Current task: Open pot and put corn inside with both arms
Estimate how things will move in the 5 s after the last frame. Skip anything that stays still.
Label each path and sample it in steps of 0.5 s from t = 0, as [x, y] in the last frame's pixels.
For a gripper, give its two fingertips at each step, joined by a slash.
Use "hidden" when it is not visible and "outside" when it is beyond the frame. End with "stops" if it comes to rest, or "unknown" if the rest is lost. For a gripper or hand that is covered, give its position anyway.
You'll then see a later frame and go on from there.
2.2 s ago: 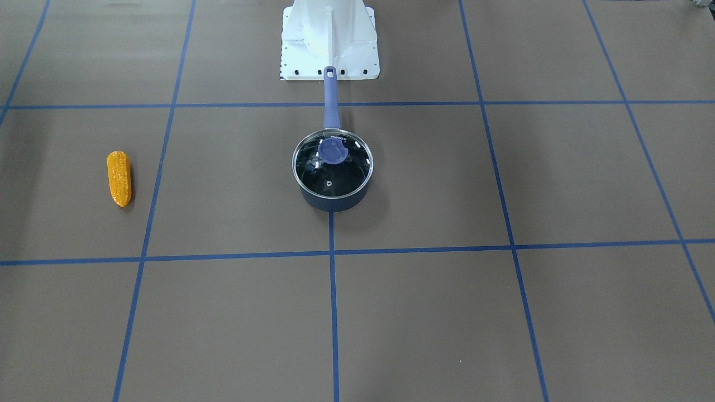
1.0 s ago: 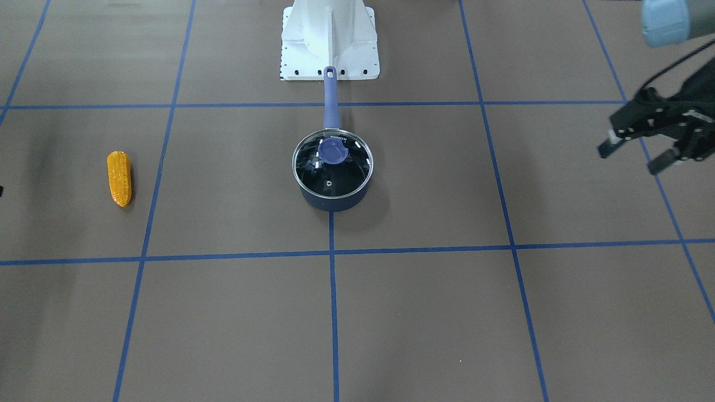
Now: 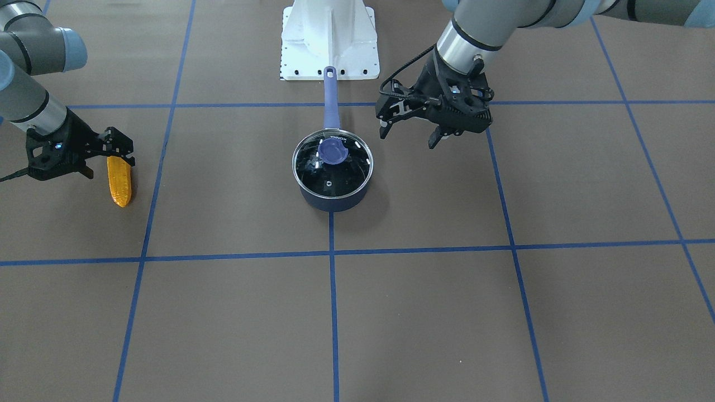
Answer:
yellow corn cob: [120, 179] [120, 179] [120, 179] [119, 185] [118, 194] [117, 201] [118, 204] stops
robot's left gripper: [428, 145]/[383, 136] [387, 141]/[344, 133] [374, 140]/[331, 133] [369, 137]/[326, 130] [359, 136]/[317, 130] [351, 148]/[309, 143] [354, 156]/[312, 151] [357, 162]/[316, 156] [356, 166]/[316, 160] [354, 168]/[320, 163] [350, 168]/[324, 164]
robot's right gripper: [132, 166]/[94, 177] [132, 164]/[93, 175] [138, 166]/[98, 177] [143, 171]/[111, 180] [134, 180]/[116, 185] [133, 193]/[114, 197] stops

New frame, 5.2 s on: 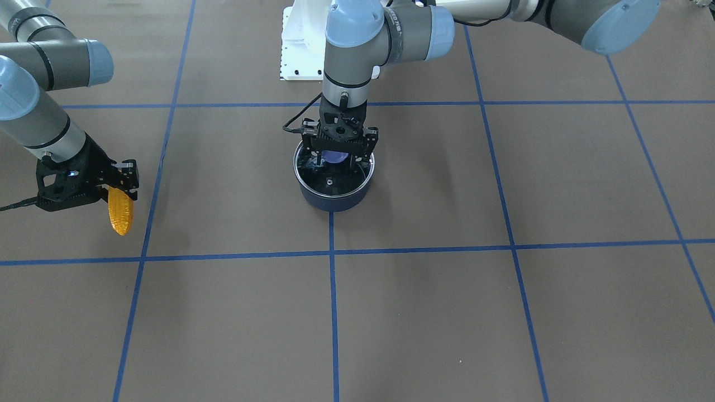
yellow corn cob: [120, 209] [120, 209] [120, 210] [120, 210] [120, 211] [121, 212] [121, 212] [121, 212] [125, 212] [159, 213] [202, 208]
glass lid with blue knob: [334, 163] [334, 163] [334, 163] [334, 163] [334, 163] [334, 163] [334, 162] [335, 160] [341, 158] [394, 150] [447, 152]
robot's left gripper: [351, 167]/[323, 164] [356, 167]/[320, 162] [356, 166]/[318, 160] [356, 164]/[318, 159] [356, 162]/[320, 157] [354, 158]/[319, 153] [354, 159]/[320, 153] [351, 159]/[322, 154] [352, 145]/[323, 140] [401, 129]/[371, 122] [482, 158]/[451, 148]
robot's right gripper: [134, 199]/[114, 203] [134, 199]/[114, 203] [134, 199]/[114, 203] [134, 200]/[114, 204] [135, 201]/[115, 205] [135, 201]/[115, 206] [135, 201]/[115, 206] [135, 201]/[115, 206] [137, 202]/[117, 207] [157, 206]/[137, 210] [227, 197]/[207, 199]

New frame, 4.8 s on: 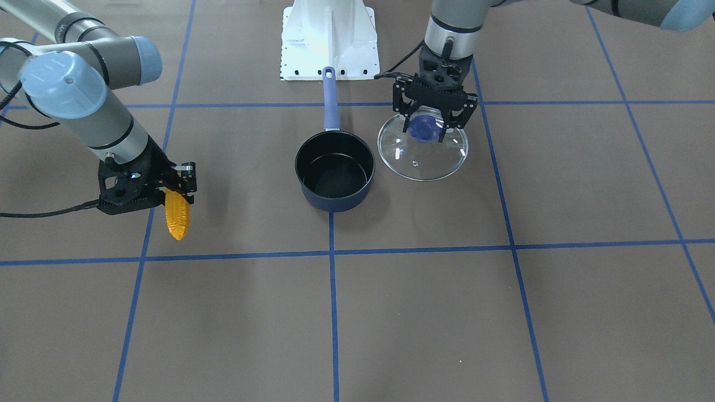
yellow corn cob: [177, 213] [229, 202] [282, 190] [334, 179] [329, 172] [335, 173] [341, 174] stops
glass lid with blue knob: [422, 146] [474, 159] [526, 172] [578, 184] [581, 181] [581, 183] [582, 186] [582, 190] [582, 194] [582, 198] [582, 201]
robot's left gripper: [440, 140]/[409, 132] [520, 177]/[491, 166] [576, 193]/[549, 180] [598, 186]/[573, 172] [602, 182]/[577, 168] [603, 182]/[578, 169] [602, 187]/[578, 174] [603, 191]/[578, 179] [602, 198]/[578, 185] [603, 203]/[579, 191] [603, 203]/[579, 191]
robot's right gripper: [191, 203]/[171, 206] [264, 186]/[244, 188] [317, 177]/[297, 178] [345, 172]/[326, 173] [339, 167]/[321, 168] [348, 164]/[313, 165] [343, 175]/[301, 177] [340, 177]/[296, 179] stops

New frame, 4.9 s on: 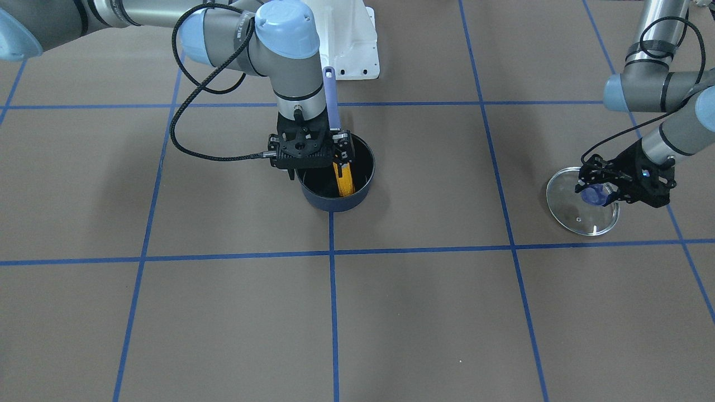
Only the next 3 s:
robot's left gripper: [603, 203]/[579, 191] [604, 205]/[579, 192] [605, 207]/[576, 192] [625, 209]/[591, 189] [695, 213]/[657, 191] outside outside
robot's right gripper: [339, 179]/[295, 181] [338, 179]/[294, 182] [335, 181]/[291, 183] [274, 206]/[224, 212] [106, 240]/[48, 252] outside outside

